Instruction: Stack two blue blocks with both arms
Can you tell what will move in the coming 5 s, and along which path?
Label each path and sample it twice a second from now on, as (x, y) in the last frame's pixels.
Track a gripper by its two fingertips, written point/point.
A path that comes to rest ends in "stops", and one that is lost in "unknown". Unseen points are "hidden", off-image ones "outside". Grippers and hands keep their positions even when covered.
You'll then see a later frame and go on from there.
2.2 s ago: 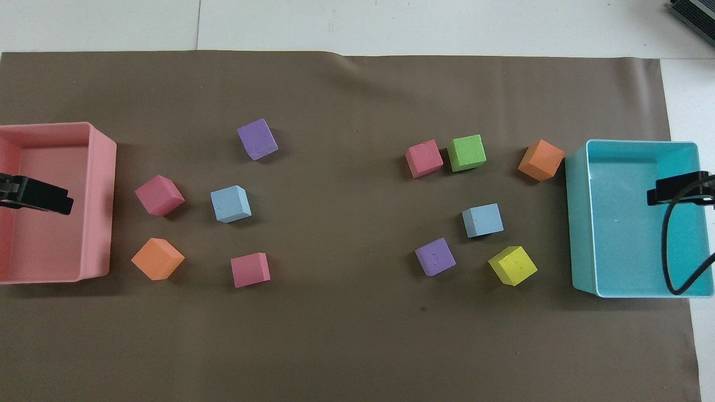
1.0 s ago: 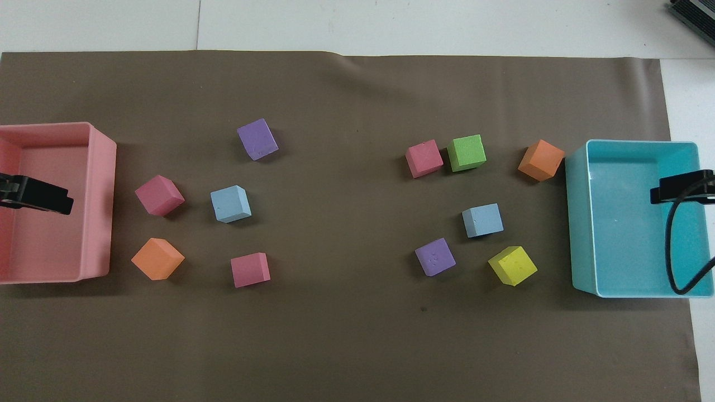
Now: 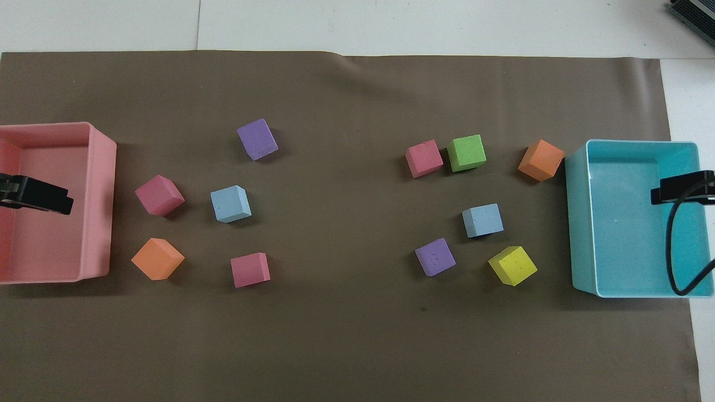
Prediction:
blue block: (483, 220) (483, 220) (483, 220) (483, 220) (483, 220) (483, 220) (483, 220) (483, 220) (483, 219) (490, 211) (499, 190)
robot's right gripper: outside/(658, 196) outside/(658, 196) outside/(654, 200) (706, 204)/(645, 200) (641, 198)/(587, 199) (555, 197)/(511, 201) (518, 210)/(478, 217) (506, 222)/(468, 229) (501, 228)/(471, 234) (499, 224)/(477, 229) (519, 205)/(498, 209)

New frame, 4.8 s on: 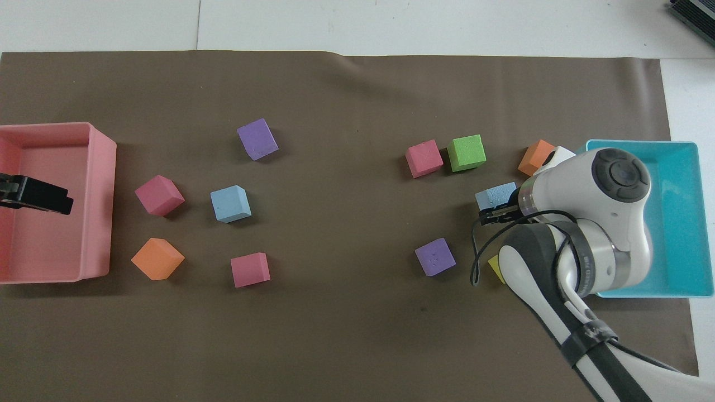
blue block: (497, 201) (502, 176) (436, 176) (398, 183) hidden hidden hidden hidden (344, 222) stops
robot's right gripper: (509, 213)/(488, 217) (513, 191)/(490, 194) (447, 188)/(424, 190) (377, 208)/(356, 208) (356, 222)/(336, 222) (354, 233)/(334, 233) (356, 235)/(334, 235) (367, 225)/(326, 223) (407, 192)/(362, 186) (424, 180)/(383, 171) (450, 181)/(416, 177)

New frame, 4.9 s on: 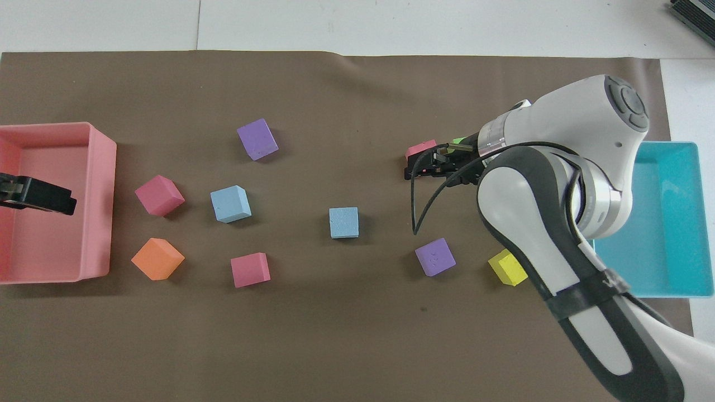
blue block: (230, 203) (230, 203) (230, 203) (230, 203) (230, 203) (230, 203) (230, 203) (229, 200) (230, 189) (277, 196) (325, 210)
robot's left gripper: (65, 203)/outside (72, 192)/(4, 184) (139, 153)/(80, 151) (215, 164)/(167, 166) (238, 188)/(196, 192) (241, 194)/(200, 198) (243, 197)/(204, 201) (240, 198)/(213, 202) (239, 180)/(212, 183) (293, 189)/(266, 188) (338, 209)/(311, 208)
robot's right gripper: (449, 180)/(411, 174) (430, 193)/(417, 192) (409, 197)/(409, 197) (391, 205)/(391, 205) (392, 212)/(392, 211) (392, 212)/(392, 212) (394, 213)/(394, 213) (393, 220)/(393, 219) (379, 224)/(379, 224) stops

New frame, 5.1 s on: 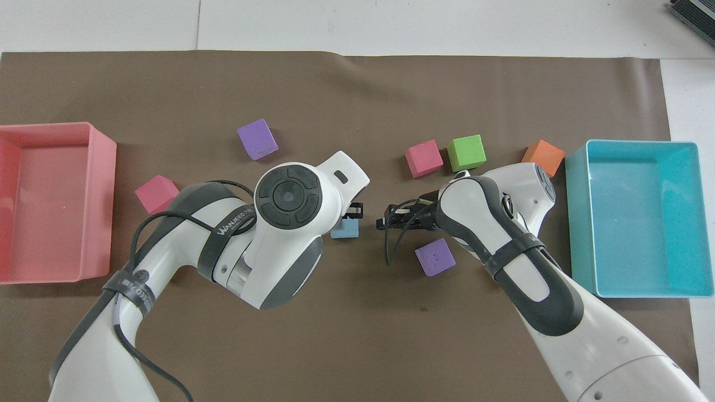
robot's left gripper: (346, 213)/(319, 213) (357, 217)/(331, 219) (358, 217)/(332, 219) (357, 218)/(331, 220) (365, 217)/(323, 220) (358, 209)/(312, 212) (255, 205)/(203, 199) (147, 195)/(90, 184) (72, 194)/(7, 185) (70, 196)/(4, 186) (76, 214)/(11, 204)
robot's right gripper: (379, 224)/(379, 224) (379, 224)/(379, 224) (379, 224)/(379, 224) (379, 224)/(379, 224) (379, 224)/(379, 224) (379, 223)/(379, 223) (393, 214)/(391, 214) (451, 199)/(423, 199) (518, 179)/(477, 186) (595, 186)/(547, 180) (677, 200)/(624, 187)

